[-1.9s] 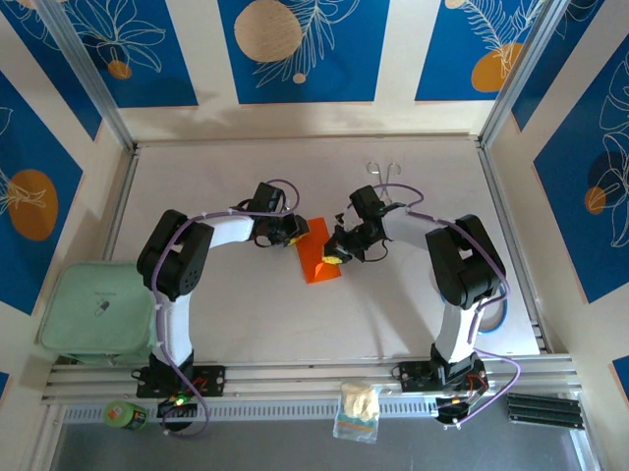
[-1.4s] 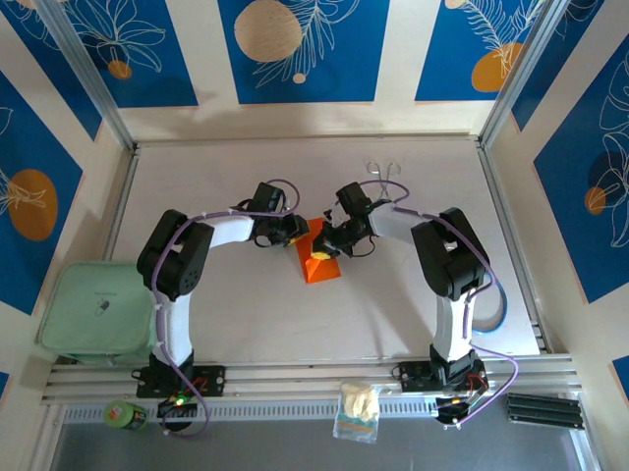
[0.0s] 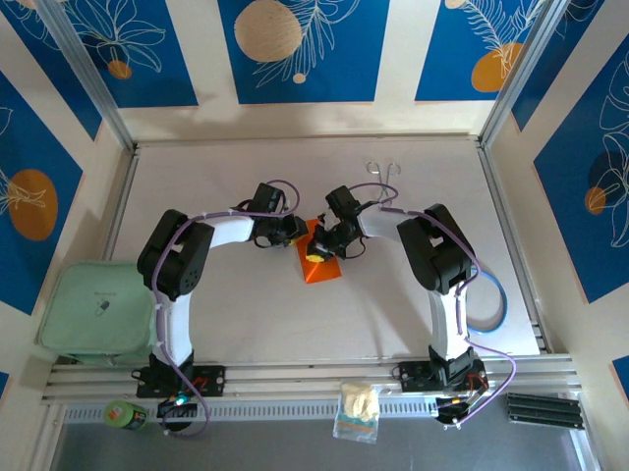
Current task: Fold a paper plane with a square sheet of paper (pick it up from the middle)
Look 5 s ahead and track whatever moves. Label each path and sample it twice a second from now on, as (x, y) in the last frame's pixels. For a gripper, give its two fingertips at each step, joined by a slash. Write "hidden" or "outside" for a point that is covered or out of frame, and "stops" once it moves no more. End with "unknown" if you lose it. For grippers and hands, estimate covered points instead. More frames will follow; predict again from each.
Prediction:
robot's left gripper: (302, 238)/(307, 234) (302, 238)/(307, 234) (302, 238)/(308, 234) (287, 223)/(294, 217) (287, 229)/(291, 226) (304, 247)/(304, 246) (304, 251)/(304, 251) (301, 253)/(302, 253) (302, 253)/(302, 252) (305, 246)/(305, 246) (313, 264)/(313, 264)

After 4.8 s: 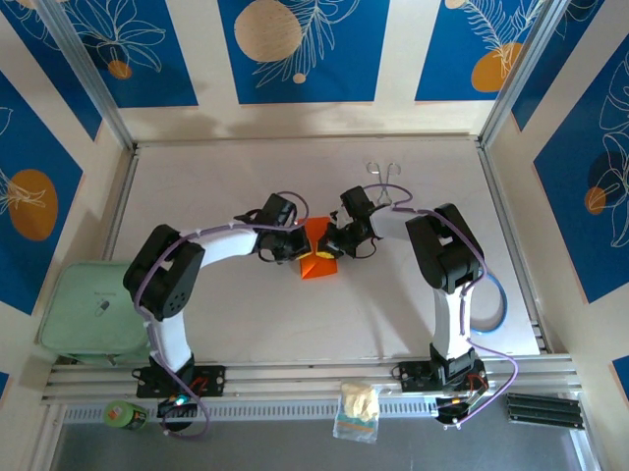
robot's left gripper: (309, 253)/(309, 252) (315, 264)/(315, 263) (314, 268)/(315, 267) (308, 275)/(309, 274) (298, 274)/(299, 274) (305, 266)/(305, 266) (300, 265)/(300, 265) (300, 266)/(300, 266) stops
robot's right gripper: (320, 254)/(320, 254) (320, 254)/(320, 254) (320, 254)/(320, 254) (320, 254)/(320, 254) (319, 254)/(319, 254) (314, 252)/(314, 252) (313, 251)/(314, 251) (311, 251)/(311, 251) (309, 258)/(309, 258) (328, 239)/(328, 239) (319, 243)/(319, 243)

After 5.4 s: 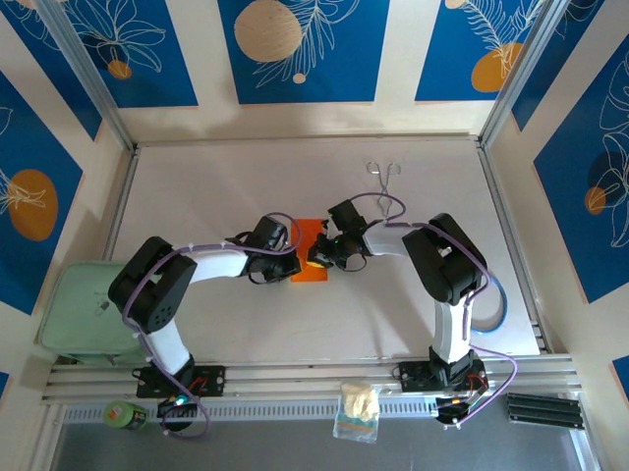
robot's left gripper: (298, 271)/(298, 271) (298, 272)/(298, 271) (297, 272)/(297, 272) (298, 264)/(300, 263) (296, 257)/(297, 257) (296, 255)/(296, 255) (292, 259)/(293, 259) stops
robot's right gripper: (309, 261)/(309, 262) (305, 264)/(305, 264) (321, 251)/(321, 251) (331, 231)/(337, 234) (321, 250)/(329, 256) (314, 253)/(322, 259) (313, 253)/(321, 259) (311, 252)/(318, 257) stops

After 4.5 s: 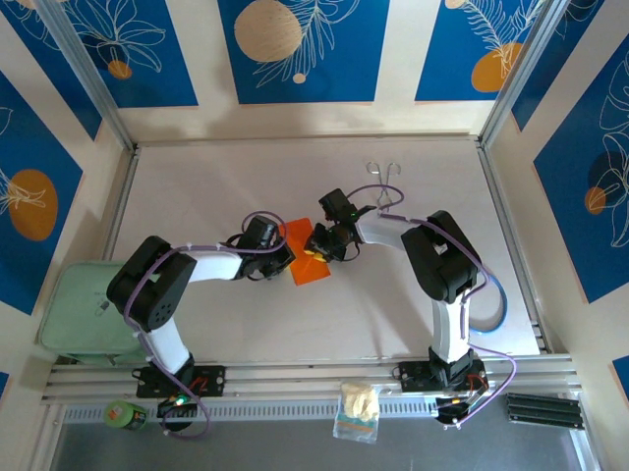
orange folded paper: (304, 252) (303, 252) (303, 252) (303, 252) (303, 251) (298, 242) (293, 230) (287, 218) (270, 209) (254, 200) (246, 202)
robot's left gripper: (292, 259)/(292, 259) (291, 259)/(292, 259) (291, 259)/(292, 259) (291, 259)/(292, 259) (291, 259)/(292, 259) (289, 259)/(290, 258) (267, 248)/(280, 231) (284, 240)/(292, 225) (290, 228)/(291, 225) (278, 228)/(279, 227) (238, 221)/(239, 222)
robot's right gripper: (309, 252)/(315, 256) (307, 252)/(313, 255) (312, 252)/(318, 255) (310, 252)/(316, 255) (305, 250)/(311, 253) (306, 252)/(308, 253) (301, 226)/(301, 227) (295, 213)/(295, 213) (296, 212)/(298, 215) (325, 199)/(339, 209) (357, 207)/(375, 217)

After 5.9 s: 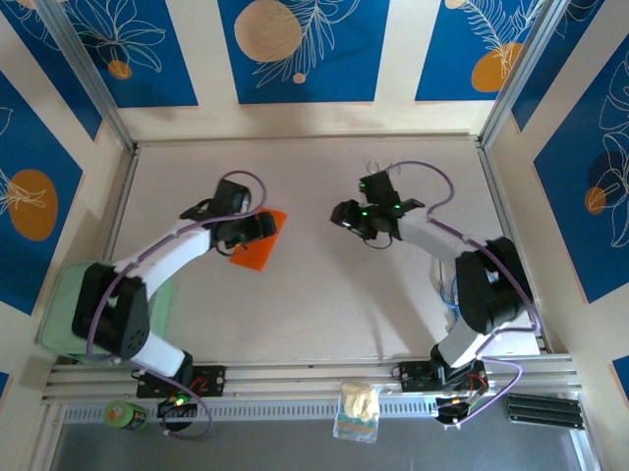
orange folded paper: (258, 238) (258, 239) (258, 241) (281, 245) (303, 249) (312, 250) stops
robot's left gripper: (245, 237)/(271, 229) (196, 244)/(225, 226) (198, 247)/(226, 228) (229, 251)/(255, 235) (269, 263)/(289, 252) (286, 261)/(297, 254) (290, 265)/(300, 259) (295, 269)/(305, 264) (297, 264)/(306, 259) (300, 257)/(305, 254) (301, 255)/(301, 255)
robot's right gripper: (336, 220)/(350, 227) (259, 241)/(270, 243) (255, 254)/(266, 254) (309, 264)/(320, 262) (313, 250)/(324, 253) (316, 257)/(325, 260) (316, 258)/(325, 261) (316, 258)/(325, 261) (317, 257)/(326, 261) (317, 257)/(325, 259) (317, 251)/(331, 251)

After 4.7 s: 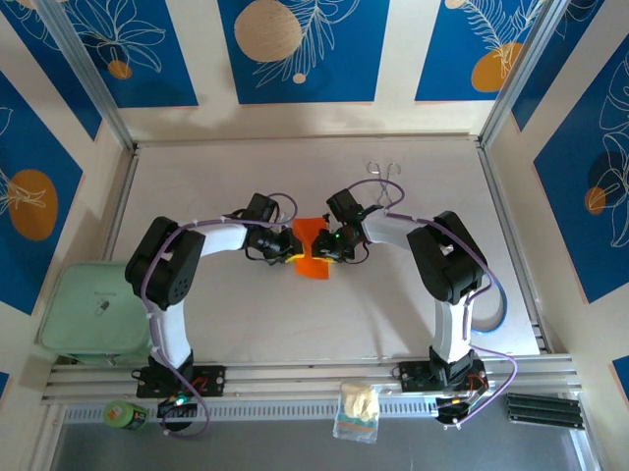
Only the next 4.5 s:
orange folded paper: (312, 248) (310, 245) (309, 242) (309, 241) (309, 242) (305, 244) (300, 250) (300, 257) stops
robot's left gripper: (301, 256)/(303, 255) (300, 254)/(300, 254) (301, 246)/(301, 246) (301, 246)/(301, 246) (301, 246)/(301, 246) (301, 246)/(301, 246) (271, 242)/(279, 234) (287, 241)/(293, 237) (290, 245)/(294, 243) (292, 246)/(294, 246)
robot's right gripper: (317, 256)/(325, 258) (314, 247)/(332, 243) (304, 272)/(321, 254) (305, 266)/(316, 248) (310, 262)/(319, 249) (310, 260)/(312, 257) (304, 270)/(304, 270) (299, 284)/(299, 283) (302, 280)/(302, 279) (308, 269)/(309, 269)

